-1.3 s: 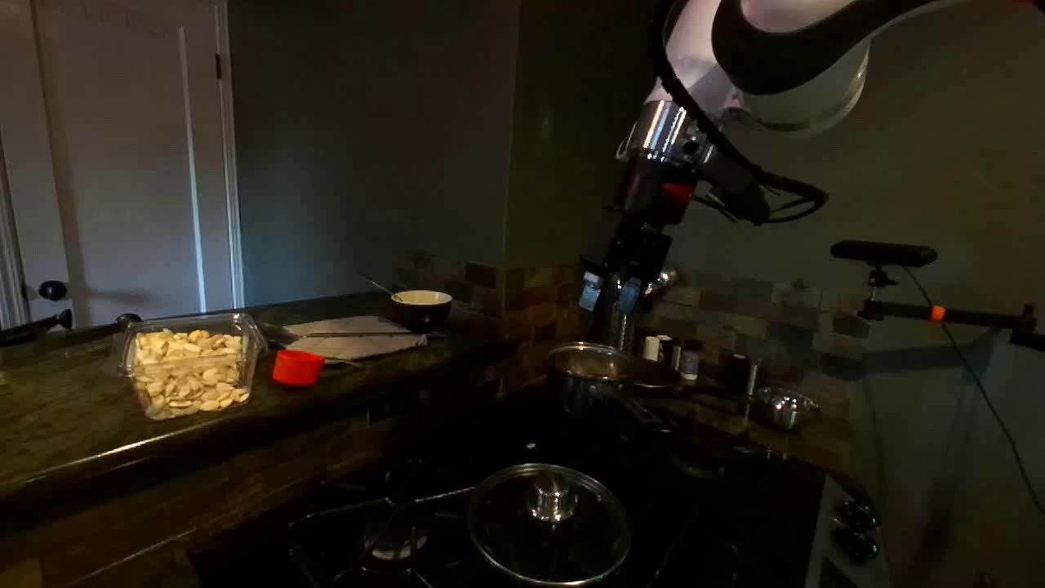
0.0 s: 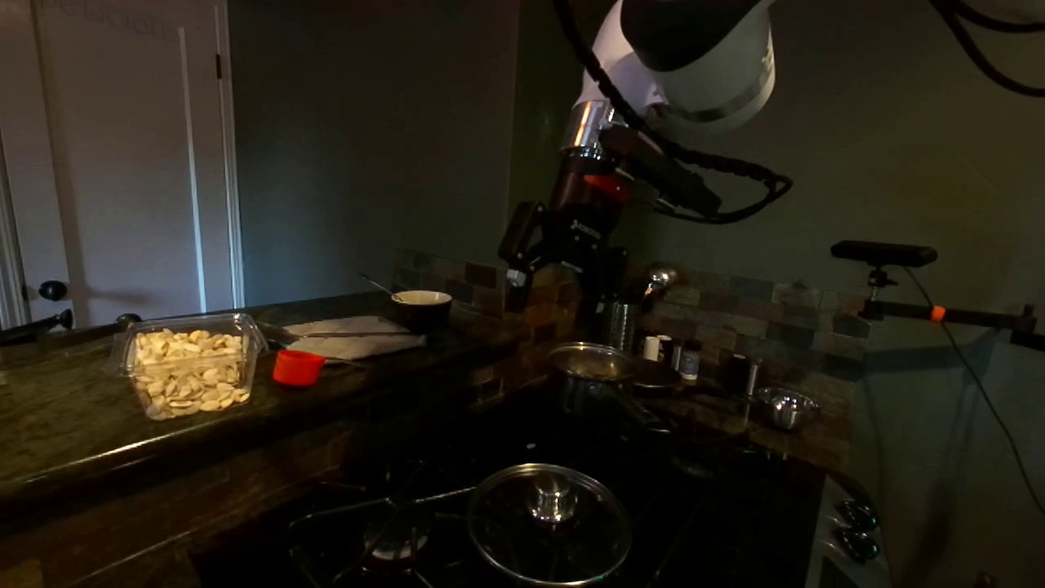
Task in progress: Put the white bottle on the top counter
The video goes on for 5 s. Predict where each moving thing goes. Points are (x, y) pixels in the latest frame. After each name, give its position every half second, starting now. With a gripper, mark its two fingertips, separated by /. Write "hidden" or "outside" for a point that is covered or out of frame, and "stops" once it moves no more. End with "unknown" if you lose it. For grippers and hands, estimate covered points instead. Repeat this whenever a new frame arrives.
gripper: (580, 333)/(519, 316) (580, 330)/(520, 313) (538, 338)/(473, 305) (480, 398)/(397, 357) (479, 401)/(392, 361) (478, 451)/(379, 420) (472, 466)/(371, 438) (406, 530)/(292, 520) (377, 560)/(260, 559) outside outside

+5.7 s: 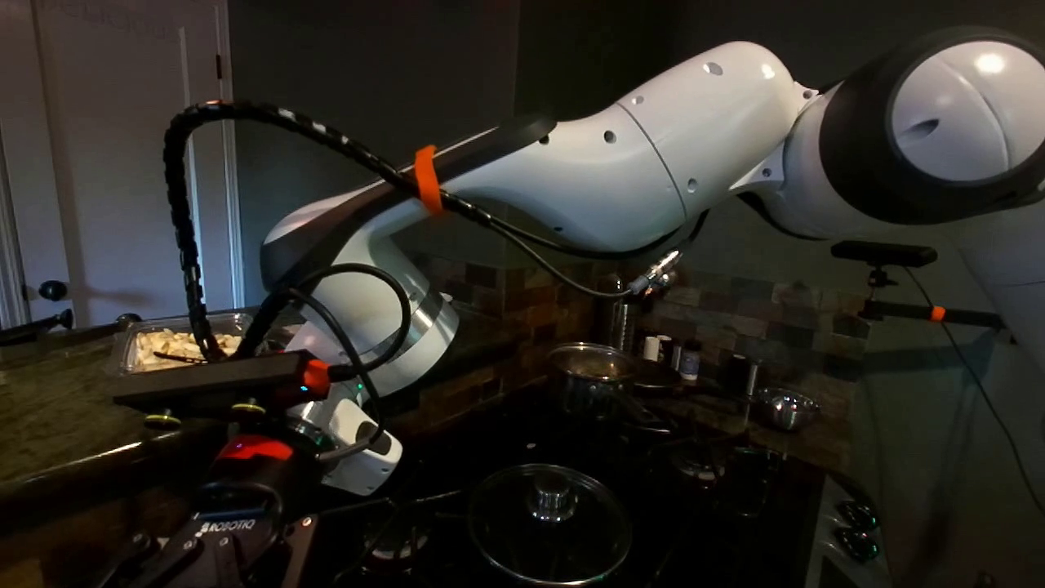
white spray bottle with green label: hidden hidden hidden (144, 583) (199, 584) (214, 566) (274, 421) (323, 385) (435, 298) (476, 272) (493, 262)
gripper: outside outside outside outside outside outside/(158, 572) (260, 411)/(239, 372) (307, 378)/(292, 343) (420, 275)/(421, 262) (452, 253)/(460, 245) (481, 239)/(496, 238)

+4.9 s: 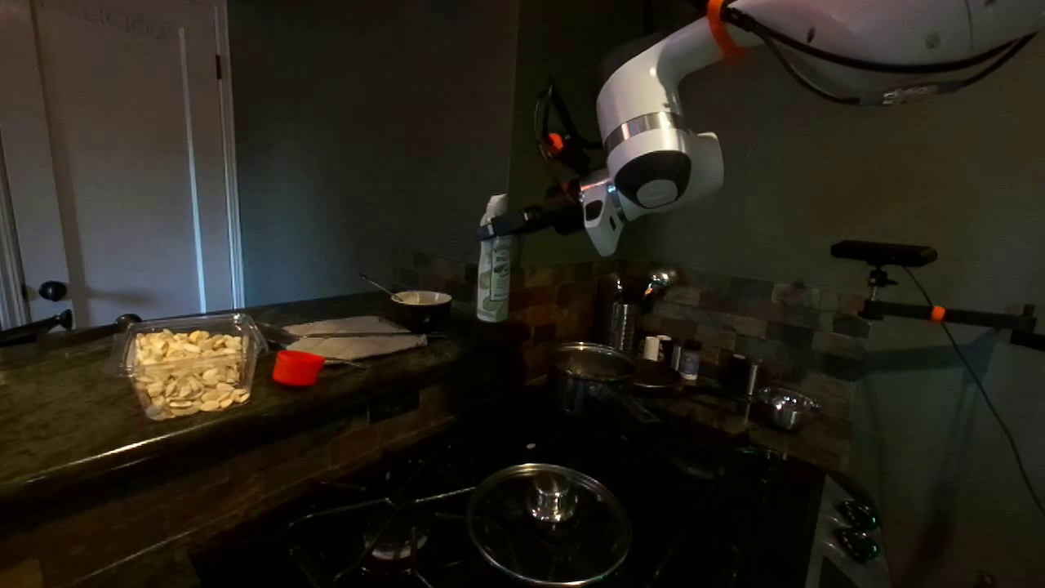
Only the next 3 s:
white spray bottle with green label: (493, 261) (494, 266) (485, 255) (476, 263) (472, 270) (471, 275) (469, 280)
gripper: (477, 238)/(491, 236) (480, 241)/(496, 241) (471, 232)/(488, 232) (465, 244)/(483, 245) (455, 252)/(473, 253) (454, 261)/(473, 260) (450, 261)/(481, 260)

